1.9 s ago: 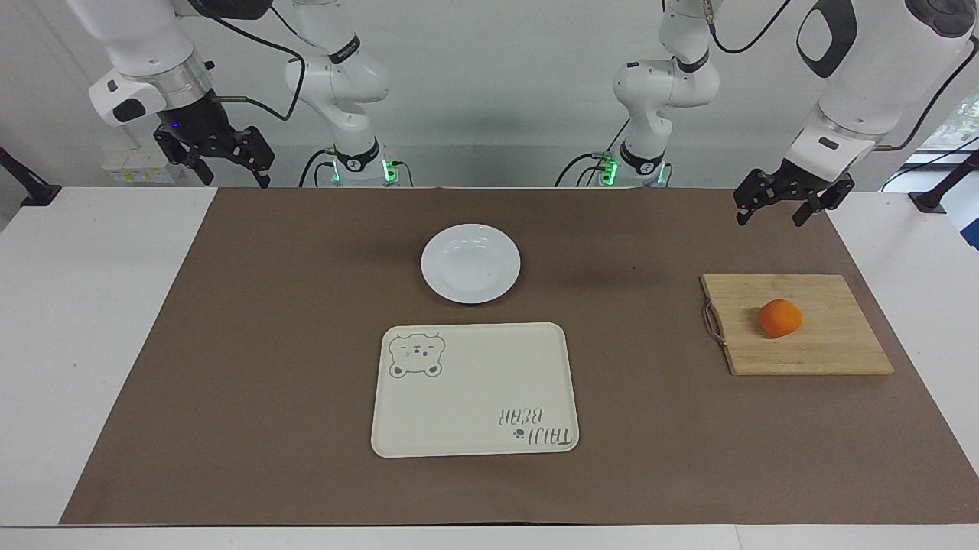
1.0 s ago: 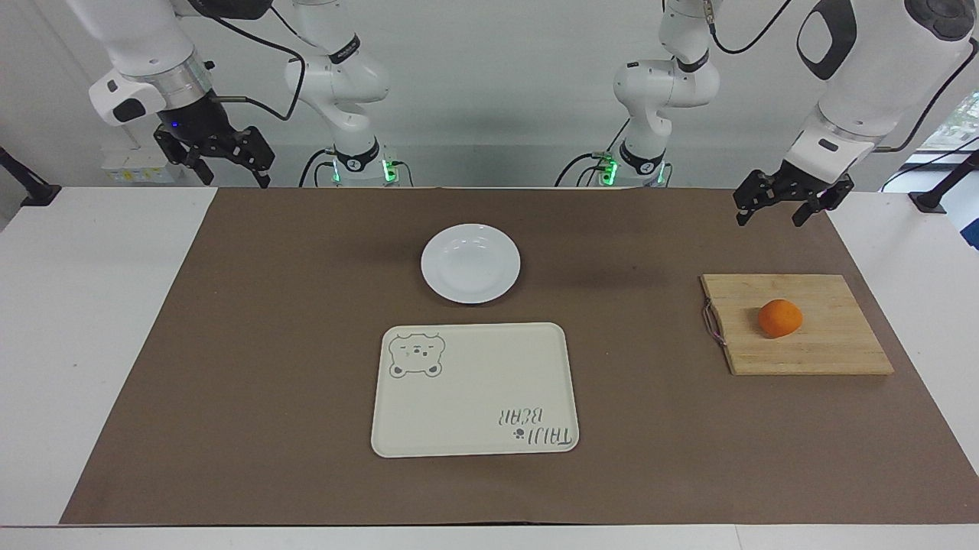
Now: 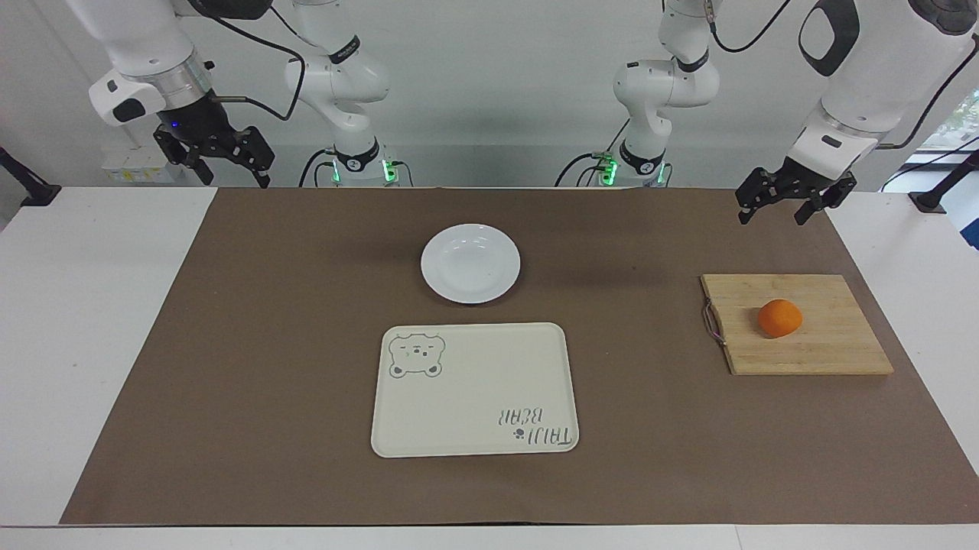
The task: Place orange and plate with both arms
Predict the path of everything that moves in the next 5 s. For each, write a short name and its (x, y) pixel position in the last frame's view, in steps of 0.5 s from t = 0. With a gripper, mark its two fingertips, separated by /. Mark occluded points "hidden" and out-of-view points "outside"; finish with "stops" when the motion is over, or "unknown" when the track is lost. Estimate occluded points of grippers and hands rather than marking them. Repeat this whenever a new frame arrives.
orange: (780, 318) (780, 318) (780, 318) (780, 318) (780, 318) (780, 318) (781, 316) (797, 307) (772, 272) (720, 246) (636, 238)
robot's left gripper: (746, 220)/(798, 220) (760, 238)/(810, 236) (768, 253)/(816, 253) (765, 269)/(811, 272) (762, 299)/(804, 300) (754, 310)/(796, 311) (757, 313)/(787, 314) (772, 304)/(804, 305) (745, 269)/(780, 269) (696, 241)/(734, 243) (622, 227)/(657, 237)

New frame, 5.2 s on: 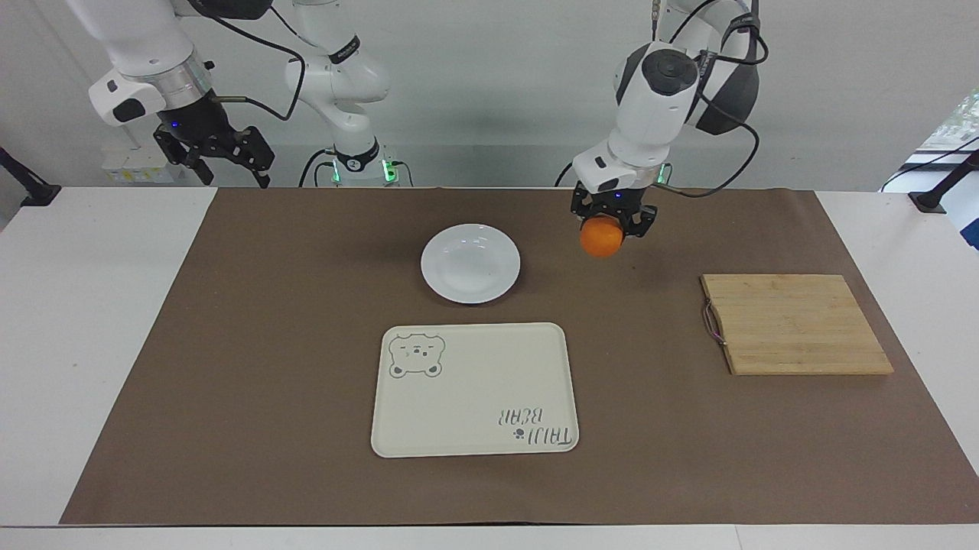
orange: (601, 235) (534, 243) (496, 256) (483, 261) (476, 265) stops
robot's left gripper: (585, 230)/(619, 242) (522, 238)/(549, 253) (487, 251)/(510, 268) (477, 256)/(499, 273) (467, 256)/(492, 276) (498, 249)/(532, 270) (578, 256)/(620, 275) (668, 253)/(718, 267) (747, 257)/(797, 262) (752, 227)/(802, 225) (753, 227)/(804, 226)

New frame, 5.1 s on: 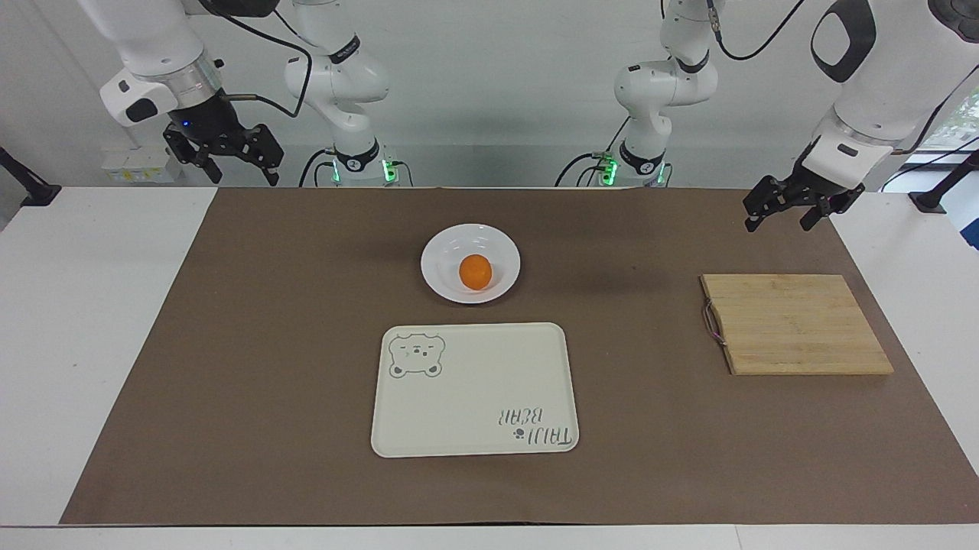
orange: (476, 272) (476, 272) (476, 272) (476, 272) (476, 272) (476, 272) (479, 273) (475, 278) (462, 285) (445, 331) (468, 382)
white plate: (471, 263) (471, 263) (471, 263) (471, 263) (471, 263) (471, 263) (474, 263) (476, 268) (477, 276) (471, 329) (472, 374)
robot's right gripper: (219, 179)/(272, 182) (283, 209)/(326, 203) (344, 254)/(374, 240) (378, 276)/(398, 259) (411, 275)/(427, 257) (425, 270)/(440, 251) (436, 263)/(446, 252) (442, 261)/(443, 260) (441, 275)/(442, 274) (430, 321)/(431, 320) (425, 370)/(426, 370)

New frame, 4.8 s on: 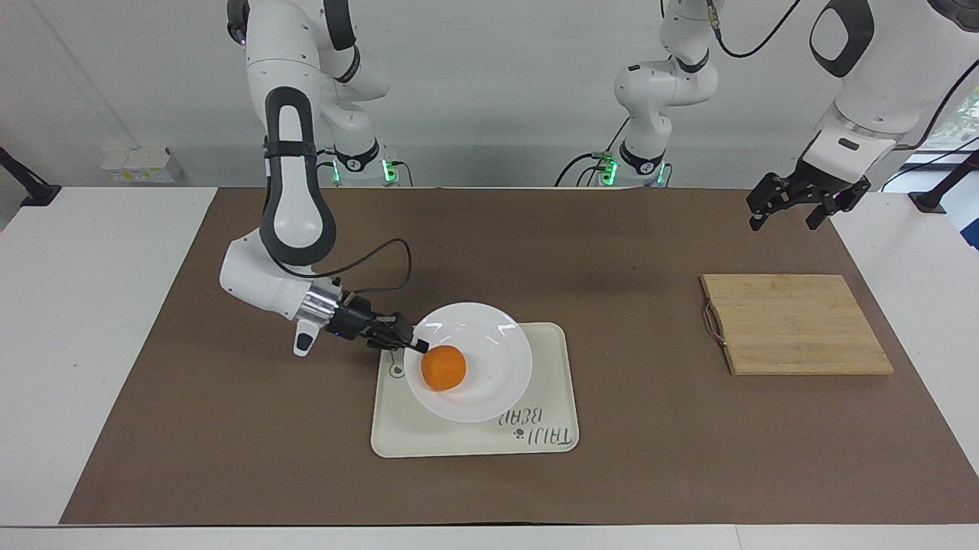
orange: (444, 367) (496, 400) (493, 396) stops
white plate: (468, 362) (477, 387) (480, 380) stops
robot's right gripper: (425, 349)/(426, 349) (434, 375)/(435, 375) (438, 369)/(439, 369) (437, 366)/(443, 363) (392, 353)/(422, 342) (315, 311)/(361, 308) (262, 269)/(312, 271) (212, 195)/(266, 202) (214, 170)/(266, 177) stops

